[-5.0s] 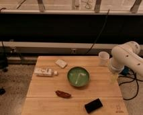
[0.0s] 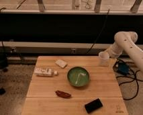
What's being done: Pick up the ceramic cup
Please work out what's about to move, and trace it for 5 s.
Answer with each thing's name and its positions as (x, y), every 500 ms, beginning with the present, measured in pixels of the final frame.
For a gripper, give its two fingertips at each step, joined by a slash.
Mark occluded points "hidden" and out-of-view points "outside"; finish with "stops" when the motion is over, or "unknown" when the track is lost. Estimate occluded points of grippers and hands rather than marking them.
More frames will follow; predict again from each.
robot's right gripper: (109, 67)/(104, 54) (108, 68)/(103, 55) (108, 69)/(102, 56) (108, 69)/(102, 57) (108, 70)/(102, 57) (108, 70)/(102, 58) (108, 71)/(102, 58) (108, 70)/(102, 58) (107, 70)/(102, 57) (107, 71)/(101, 59) (105, 67)/(102, 62)

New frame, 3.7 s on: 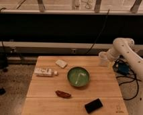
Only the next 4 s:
robot's right gripper: (107, 69)/(102, 57) (107, 70)/(101, 58) (106, 70)/(101, 60) (104, 65)/(103, 63) (104, 63)/(104, 62) (105, 63)/(105, 62) (105, 62)/(105, 61) stops

